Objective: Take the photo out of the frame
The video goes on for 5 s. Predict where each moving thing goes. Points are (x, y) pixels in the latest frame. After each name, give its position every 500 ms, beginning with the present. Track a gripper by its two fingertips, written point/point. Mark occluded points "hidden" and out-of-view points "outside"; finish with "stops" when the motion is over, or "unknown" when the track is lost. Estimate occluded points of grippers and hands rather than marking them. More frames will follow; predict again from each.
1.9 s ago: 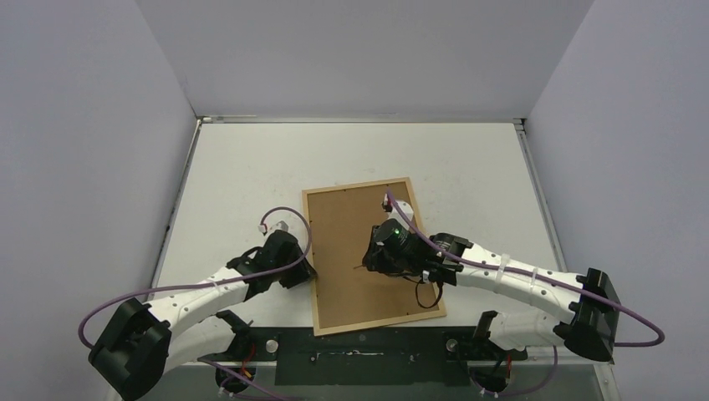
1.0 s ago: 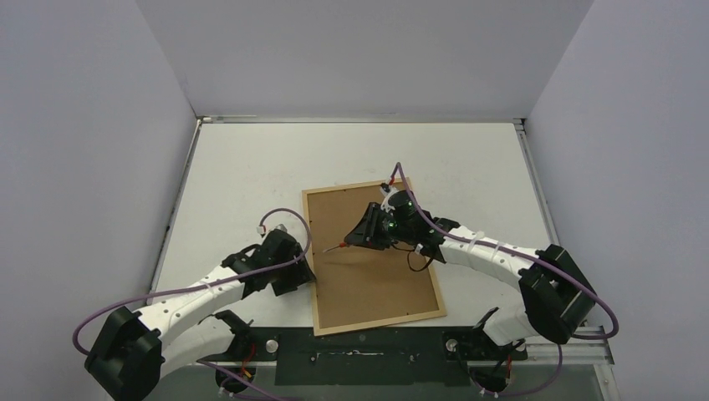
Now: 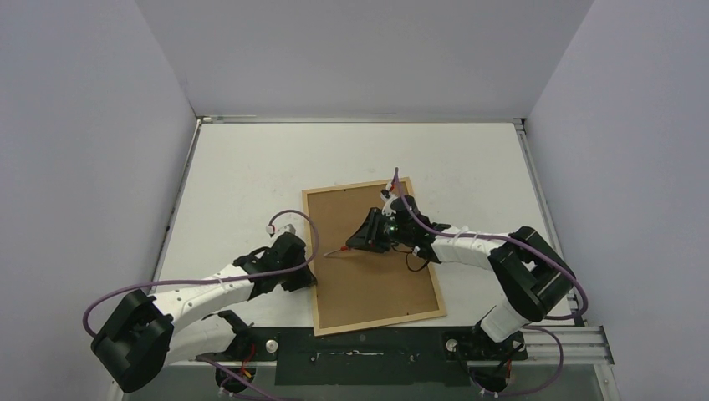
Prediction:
red-handled screwdriver: (348, 247) (344, 248) (343, 247) (342, 247) (338, 246) (330, 245) (322, 247) (315, 253) (343, 244) (356, 239) (371, 236)
robot's right gripper: (348, 242)/(353, 245) (344, 244)/(348, 245) (345, 243)/(350, 245) (342, 243)/(346, 245) (340, 243)/(344, 245) (327, 241)/(333, 241) (319, 245)/(326, 243) (313, 252)/(320, 249) (338, 242)/(346, 241) (357, 236)/(365, 236) (375, 232)/(382, 233)

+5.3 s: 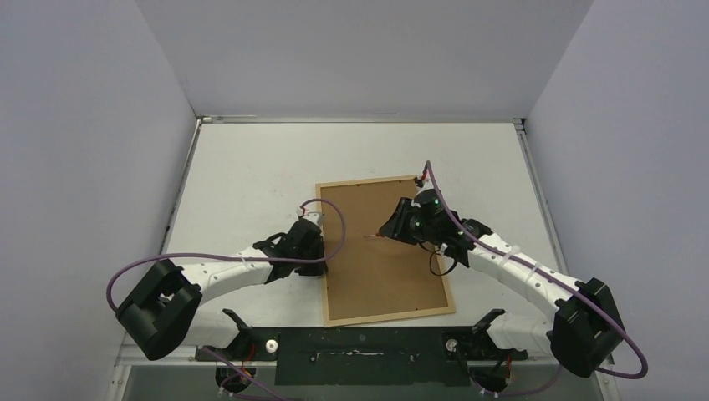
red-handled screwdriver: (381, 234) (359, 237) (347, 243) (346, 243) (346, 242) (342, 241) (337, 240) (333, 241) (349, 231) (363, 226) (367, 224)
robot's right gripper: (382, 230)/(388, 232) (358, 233)/(363, 235) (345, 242)/(350, 243) (345, 239)/(351, 241) (346, 238)/(352, 239) (343, 238)/(348, 239) (335, 239)/(342, 239) (328, 240)/(336, 239) (341, 231)/(349, 230) (368, 224)/(374, 226) (368, 221)/(374, 224)

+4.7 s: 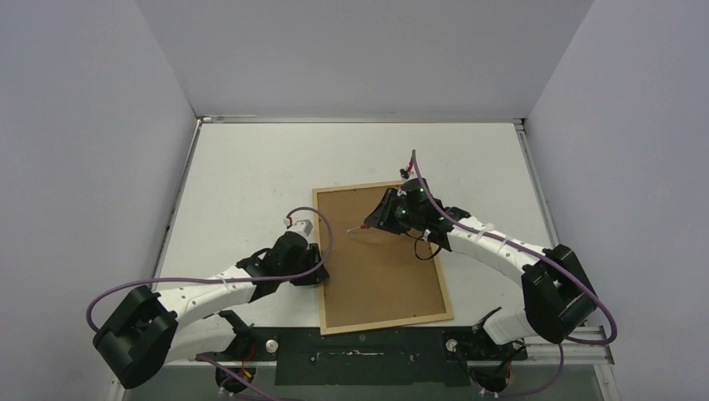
red-handled screwdriver: (367, 225) (367, 223) (367, 222) (366, 224) (361, 224) (359, 222) (349, 219) stops
robot's left gripper: (317, 275)/(327, 274) (311, 264)/(327, 261) (310, 247)/(327, 242) (309, 248)/(326, 242) (316, 243)/(320, 242) (320, 245)/(324, 244) stops
robot's right gripper: (367, 221)/(373, 223) (369, 220)/(375, 222) (367, 218)/(372, 220) (365, 220)/(371, 222) (361, 220)/(366, 223) (358, 218)/(363, 221) (349, 218)/(354, 219) stops

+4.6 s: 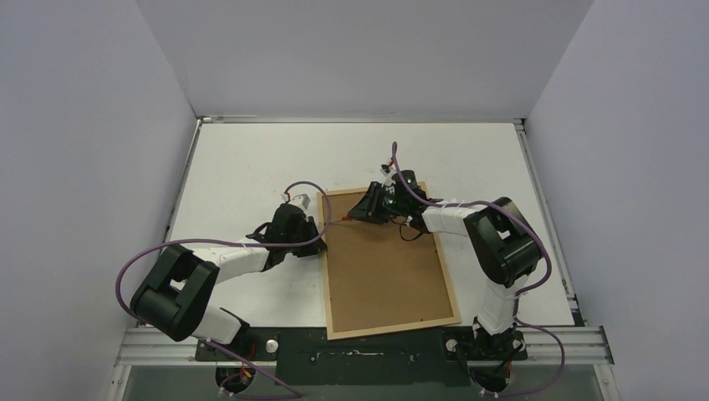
red-handled screwdriver: (349, 217) (349, 217) (350, 217) (350, 217) (351, 216) (350, 216) (346, 214) (340, 212) (334, 214) (329, 220) (331, 220)
robot's right gripper: (350, 215)/(355, 217) (351, 215)/(356, 217) (350, 215)/(354, 218) (350, 214)/(354, 217) (350, 214)/(354, 216) (350, 213)/(354, 216) (347, 211)/(352, 213) (339, 210)/(345, 210) (331, 213)/(338, 212) (327, 221)/(334, 219) (328, 221)/(335, 220)

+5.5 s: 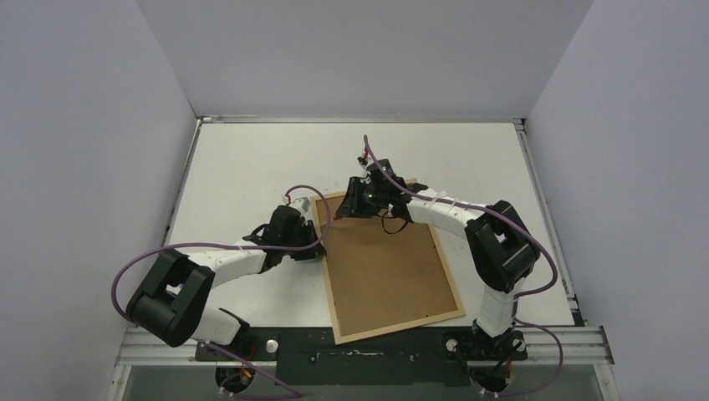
red-handled screwdriver: (338, 216) (340, 214) (341, 218) (339, 221) (335, 222) (334, 221) (335, 220) (335, 220) (335, 220) (333, 221) (325, 223)
robot's right gripper: (337, 214)/(343, 214) (341, 211)/(346, 212) (342, 216)/(347, 217) (339, 219)/(344, 220) (333, 221)/(339, 220) (333, 221)/(339, 220) (336, 215)/(343, 215) (333, 218)/(340, 217) (333, 219)/(340, 219) (332, 220)/(338, 219) (323, 223)/(330, 221)

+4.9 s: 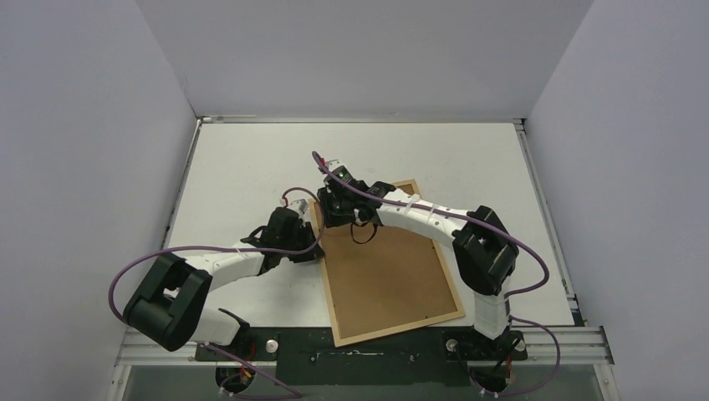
wooden picture frame: (379, 257) (378, 257) (376, 258) (360, 254) (359, 254) (359, 254) (359, 254) (359, 254) (365, 252) (384, 245) (402, 246)
red-handled screwdriver: (326, 223) (320, 225) (353, 207) (390, 213) (404, 224) (409, 231) (408, 233) (405, 234) (404, 234) (402, 231) (396, 230)
robot's left gripper: (319, 254)/(323, 253) (318, 254)/(322, 253) (314, 258)/(319, 257) (297, 265)/(300, 263) (270, 213)/(297, 207) (280, 190)/(301, 199) (297, 201)/(311, 211) (300, 203)/(303, 206) (298, 207)/(302, 209) (300, 222)/(304, 221) (318, 253)/(322, 252)
robot's right gripper: (323, 223)/(330, 221) (319, 225)/(326, 223) (350, 205)/(357, 205) (389, 210)/(397, 211) (405, 224)/(413, 226) (410, 230)/(417, 232) (408, 232)/(416, 234) (405, 232)/(412, 234) (405, 233)/(412, 235) (405, 232)/(412, 235) (396, 228)/(402, 229)

